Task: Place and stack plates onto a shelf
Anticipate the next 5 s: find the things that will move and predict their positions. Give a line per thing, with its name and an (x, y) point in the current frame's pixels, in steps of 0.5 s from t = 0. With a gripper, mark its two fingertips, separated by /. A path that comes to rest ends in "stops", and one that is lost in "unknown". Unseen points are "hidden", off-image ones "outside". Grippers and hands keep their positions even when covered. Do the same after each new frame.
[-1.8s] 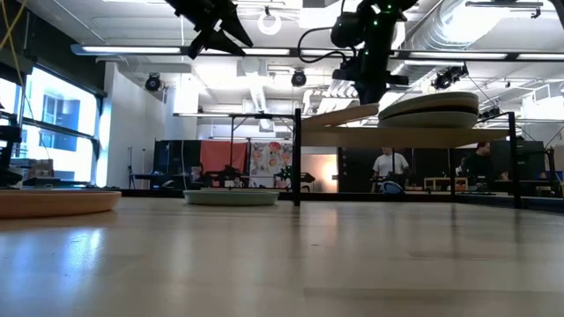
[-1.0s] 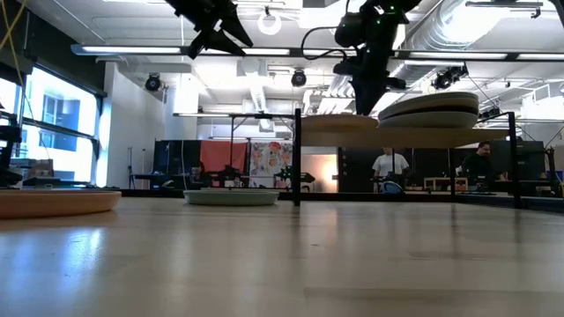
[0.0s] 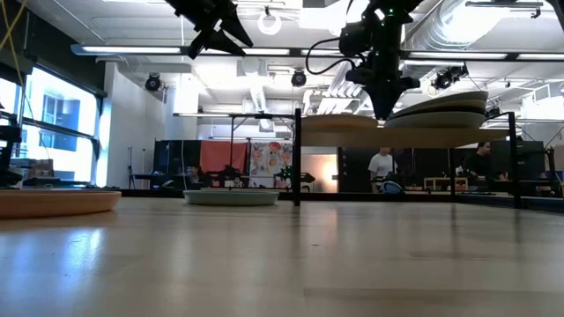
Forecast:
robot's left gripper: (246, 55)/(252, 47) (246, 54)/(252, 47) (246, 55)/(252, 47) (246, 54)/(252, 47) (245, 56)/(251, 48) (213, 81)/(220, 75) (167, 99)/(176, 93) (117, 129)/(128, 126) (92, 163)/(106, 160) (81, 194)/(97, 191) (77, 214)/(91, 213)
robot's right gripper: (378, 120)/(382, 121) (360, 119)/(364, 120) (364, 124)/(368, 125) (371, 127)/(375, 128) (373, 127)/(377, 127) (352, 91)/(355, 94) (342, 61)/(347, 65) (342, 48)/(347, 52) (344, 43)/(348, 48) stops

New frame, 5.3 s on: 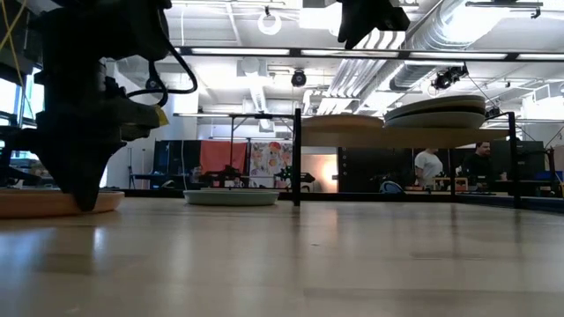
orange plate: (50, 203) (78, 165) (141, 99) (215, 60) (245, 57) (260, 53) (266, 52) (272, 52) (277, 59) (298, 74) (318, 89)
robot's left gripper: (79, 214)/(82, 214) (90, 160)/(90, 160) (118, 73)/(118, 73) (181, 53)/(181, 53) (207, 66)/(207, 66) (227, 62)/(227, 62) (230, 62)/(229, 62) (234, 59)/(227, 64) (231, 53)/(225, 58) (230, 58)/(227, 62) (230, 70)/(228, 72)
robot's right gripper: (343, 44)/(348, 48) (341, 42)/(346, 46) (319, 36)/(323, 41) (296, 30)/(305, 42) (291, 40)/(300, 51) (295, 47)/(302, 55) (303, 55)/(303, 55) (303, 55)/(303, 55) (313, 67)/(313, 67) (323, 77)/(323, 77) (359, 95)/(359, 95)

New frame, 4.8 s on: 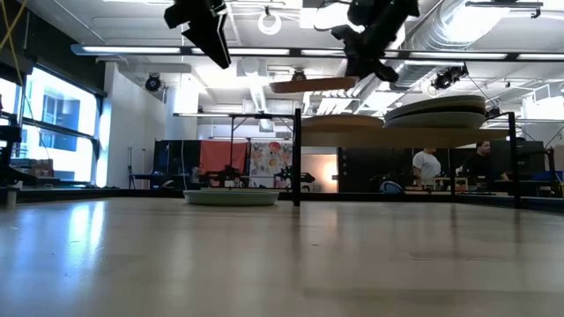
orange plate: (314, 85) (324, 95) (334, 105) (344, 115) stops
robot's left gripper: (230, 64)/(228, 68) (230, 75)/(230, 77) (229, 79)/(229, 82) (229, 79)/(229, 81) (229, 79)/(229, 81) (228, 79)/(229, 81) (228, 80)/(230, 81) (227, 80)/(230, 81) (227, 80)/(230, 81) (191, 108)/(196, 109) (171, 149)/(179, 150)
robot's right gripper: (344, 89)/(344, 89) (365, 105)/(365, 105) (368, 112)/(368, 112) (368, 117)/(368, 117) (368, 118)/(372, 120) (356, 96)/(360, 100) (330, 97)/(335, 101) (330, 113)/(334, 117) (335, 115)/(339, 118) (326, 71)/(331, 77) (316, 12)/(320, 19)

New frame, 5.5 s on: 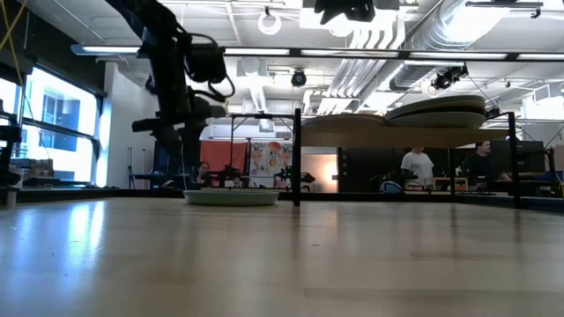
pale green plate: (231, 197) (231, 197) (231, 197) (226, 195) (212, 170) (207, 111) (224, 46) (233, 34) (242, 29) (252, 32) (263, 36)
robot's left gripper: (183, 165)/(193, 164) (184, 193)/(196, 193) (183, 203)/(193, 203) (189, 201)/(189, 201) (179, 164)/(179, 164) (170, 119)/(170, 119) (194, 68)/(194, 68) (198, 60)/(198, 60) (206, 57)/(206, 57) (217, 58)/(217, 58) (224, 55)/(225, 54)
robot's right gripper: (319, 16)/(322, 23) (324, 29)/(327, 35) (328, 32)/(330, 37) (330, 32)/(332, 38) (330, 31)/(332, 37) (307, 11)/(313, 25) (299, 19)/(307, 32) (298, 15)/(308, 29) (296, 14)/(306, 28) (298, 20)/(306, 29) (314, 33)/(314, 33)

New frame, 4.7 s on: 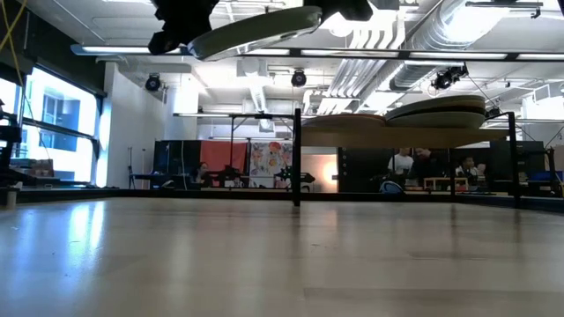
pale green plate: (256, 33) (264, 36) (277, 38) (301, 52) (324, 73) (333, 88) (338, 102) (343, 113) stops
robot's left gripper: (218, 59)/(218, 59) (225, 54)/(227, 52) (229, 54)/(236, 44) (233, 46)/(240, 35) (233, 46)/(240, 35) (233, 51)/(240, 40) (230, 60)/(237, 51) stops
robot's right gripper: (306, 26)/(308, 29) (315, 35)/(315, 35) (323, 38)/(323, 38) (339, 53)/(340, 53) (348, 76)/(348, 76) (356, 89)/(356, 89) (366, 109)/(366, 109) (365, 113)/(365, 113) (366, 114)/(366, 114) (364, 113)/(366, 114) (360, 109)/(363, 110)

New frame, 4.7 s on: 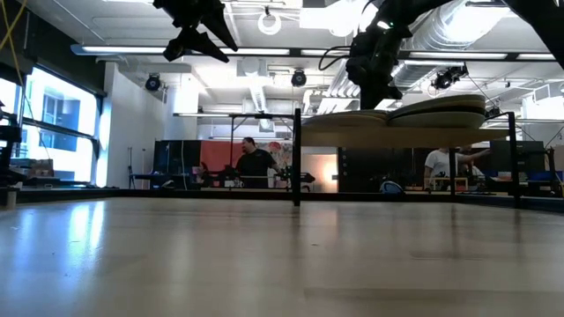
robot's left gripper: (229, 61)/(237, 52) (230, 60)/(237, 51) (230, 60)/(237, 51) (230, 60)/(237, 51) (207, 74)/(215, 66) (172, 69)/(176, 59) (108, 84)/(103, 72) (43, 102)/(30, 91) outside outside outside
robot's right gripper: (362, 113)/(364, 114) (357, 109)/(359, 111) (357, 122)/(359, 123) (357, 128)/(360, 129) (347, 97)/(349, 99) (331, 60)/(332, 64) (328, 57)/(331, 60) (328, 59)/(332, 62) (321, 23)/(325, 27) (325, 5)/(329, 10) (325, 5)/(329, 10)

